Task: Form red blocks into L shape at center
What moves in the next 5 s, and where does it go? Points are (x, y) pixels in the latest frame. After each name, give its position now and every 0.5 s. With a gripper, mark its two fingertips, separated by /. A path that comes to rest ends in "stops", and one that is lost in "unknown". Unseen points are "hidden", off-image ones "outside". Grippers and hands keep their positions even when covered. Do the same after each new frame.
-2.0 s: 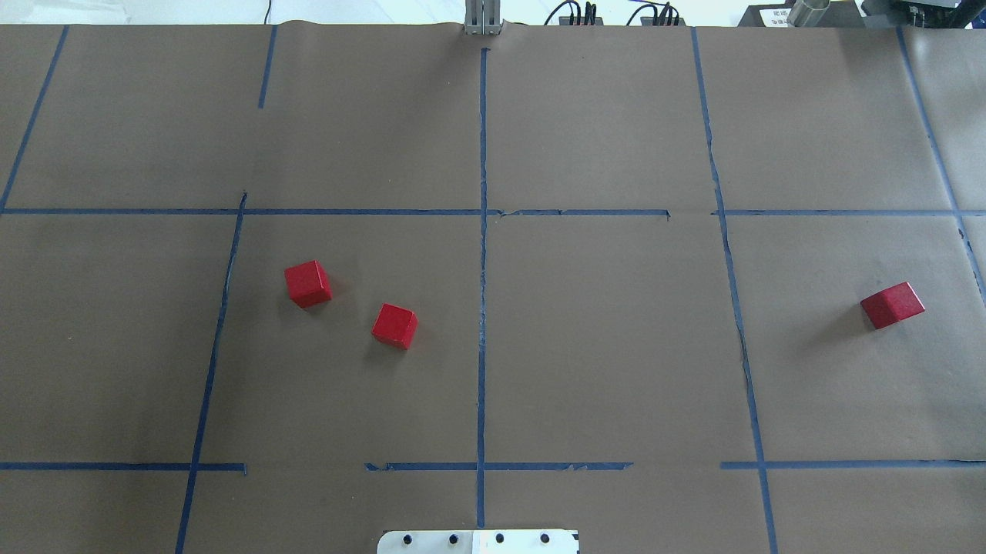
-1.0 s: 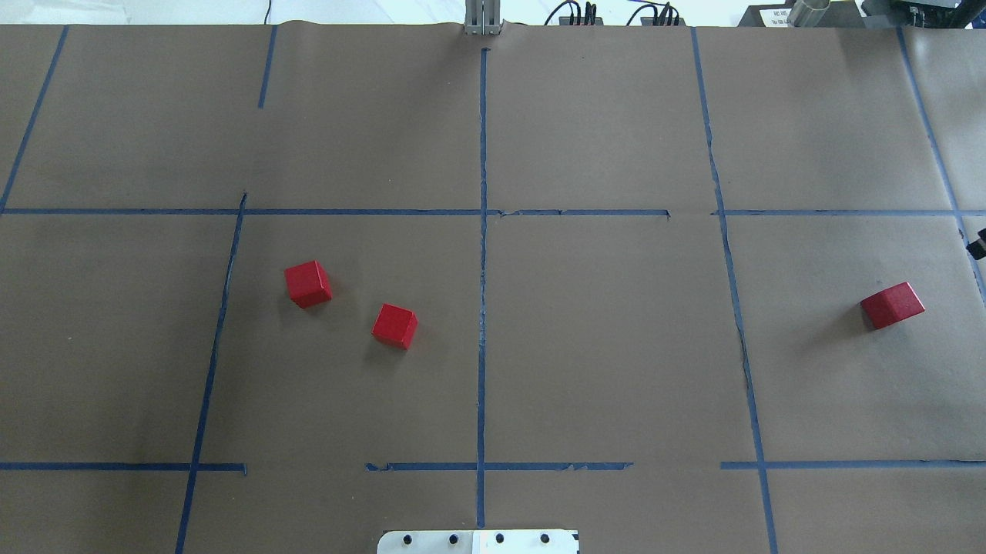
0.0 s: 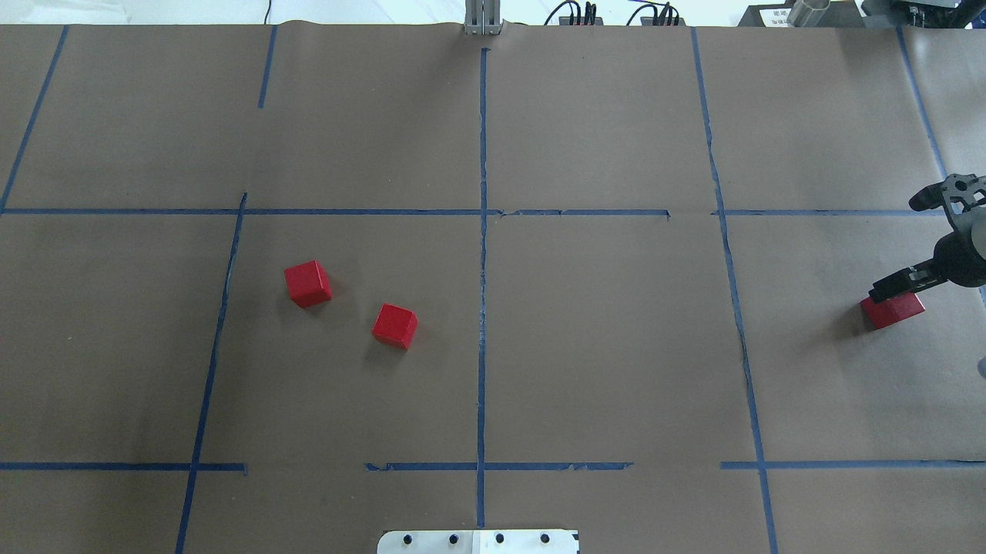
red block: (892, 305) (892, 305) (881, 294) (792, 291) (664, 296) (535, 301) (483, 312) (481, 323) stops
robot's right gripper: (870, 297)/(919, 283) (867, 312)/(913, 298) (866, 307)/(895, 298) (769, 260)/(800, 255) (600, 262)/(634, 262) (484, 292)/(518, 295) (463, 313)/(497, 316) (463, 326)/(497, 328) (460, 330)/(502, 331) (454, 329)/(504, 330) (455, 288)/(514, 290)

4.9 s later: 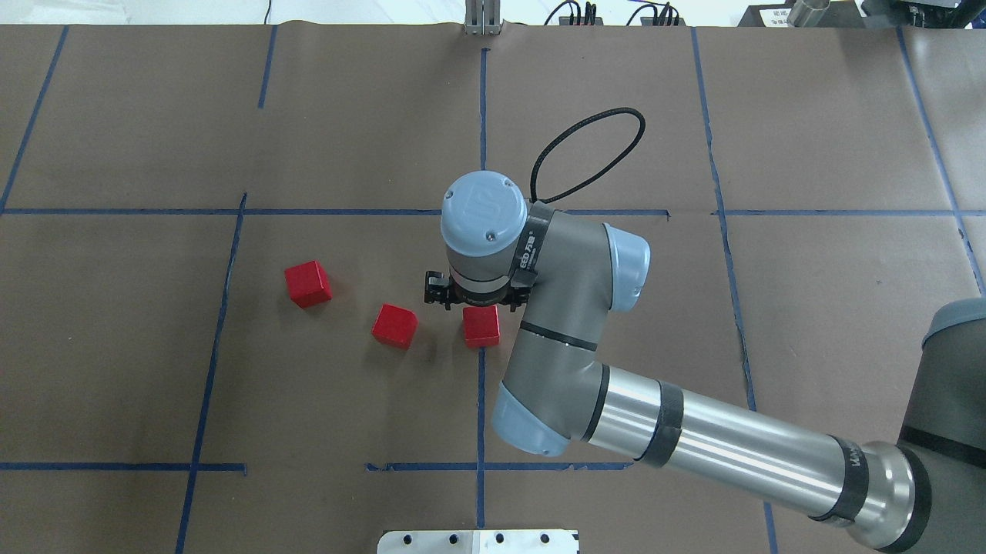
robot's left gripper: outside outside outside (47, 184)/(104, 203) (227, 258)/(285, 277) (301, 282)/(359, 299) (343, 299)/(399, 314) (364, 313)/(419, 325) (373, 331)/(428, 339) (380, 324)/(431, 331) (382, 319)/(425, 326)
robot's right gripper: (450, 304)/(509, 305) (500, 227)/(560, 228) (632, 168)/(688, 157) (815, 161)/(866, 139) outside outside outside stops

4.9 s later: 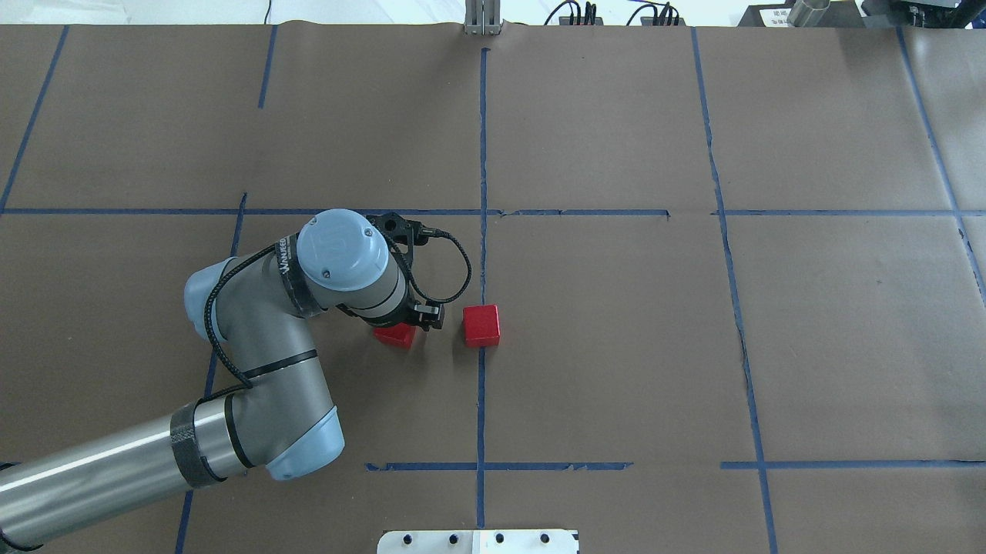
red block: (394, 326) (396, 308) (397, 290) (450, 267) (471, 284) (477, 292) (478, 296) (478, 299) stops
robot's left gripper: (381, 319)/(427, 326) (384, 317)/(420, 323) (387, 285)/(420, 288) (435, 263)/(468, 264) (457, 279)/(490, 280) (462, 290)/(495, 291) (463, 295)/(496, 295) (462, 298)/(494, 298) stops

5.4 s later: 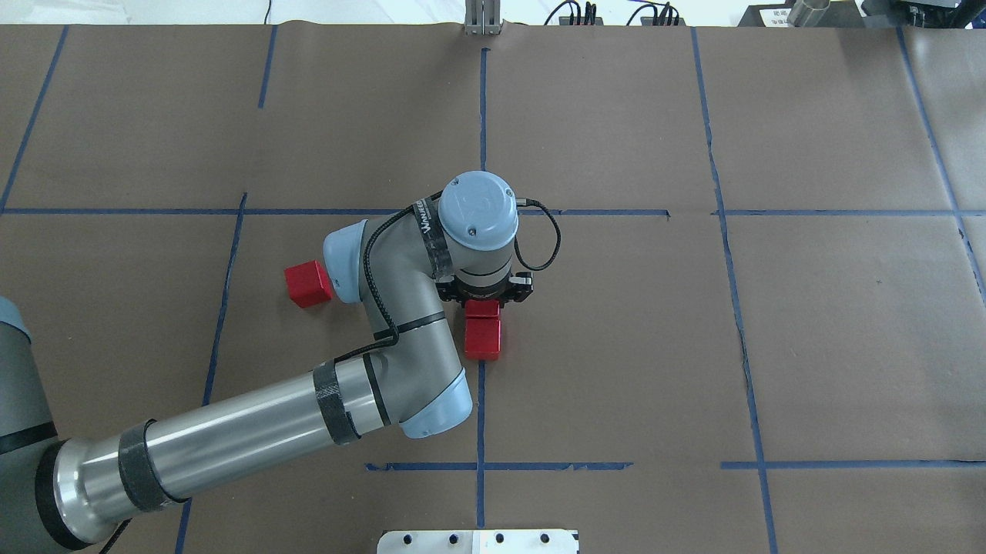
robot's left gripper: (467, 303)/(500, 303) (467, 304)/(499, 305) (467, 305)/(500, 306) (468, 305)/(501, 305) (466, 305)/(503, 305) (463, 302)/(509, 303) (455, 269)/(513, 269) (388, 238)/(444, 253) (331, 235)/(374, 268) (312, 242)/(362, 267) (279, 266)/(339, 264)

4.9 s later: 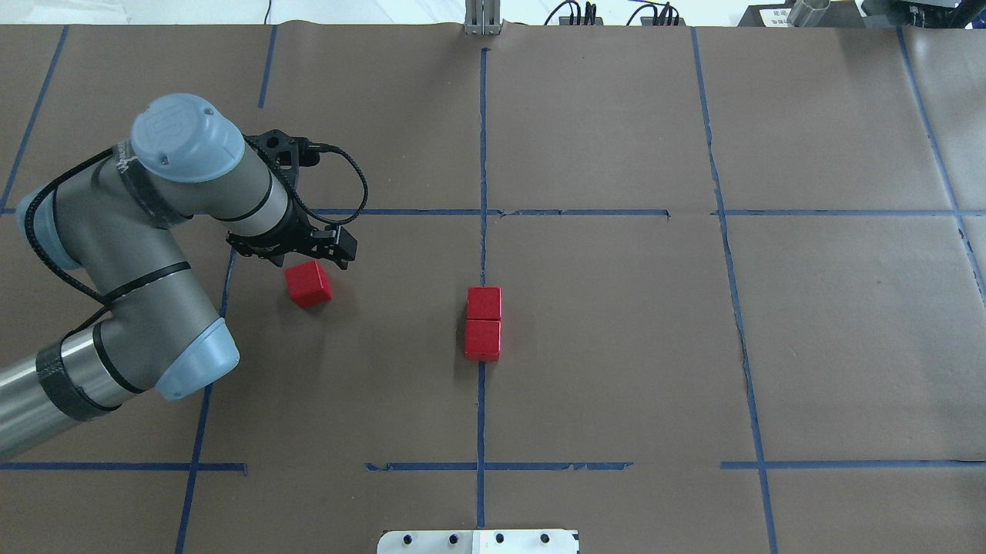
red block: (308, 283) (308, 283) (308, 283) (308, 283) (310, 281) (313, 277) (316, 274) (339, 270) (375, 266) (408, 268) (430, 289)
robot's left gripper: (287, 261)/(345, 264) (274, 274)/(331, 263) (274, 280)/(330, 266) (279, 292)/(332, 278) (285, 295)/(332, 284) (292, 293)/(326, 285) (294, 288)/(328, 280) (326, 269)/(356, 252) (360, 268)/(378, 239) (406, 283)/(418, 252) (433, 305)/(443, 274)

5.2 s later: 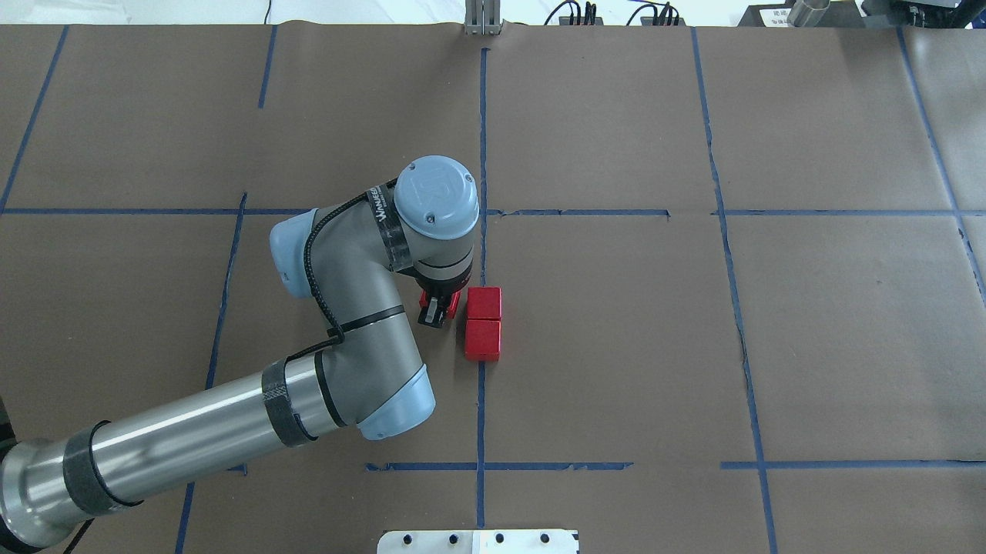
robot's left gripper: (440, 314)/(449, 283) (448, 319)/(457, 288) (446, 321)/(455, 290) (446, 322)/(454, 291) (447, 322)/(455, 292) (447, 322)/(455, 291) (439, 329)/(456, 283) (431, 327)/(457, 274) (342, 306)/(389, 260) (203, 256)/(270, 234) (18, 203)/(89, 209)

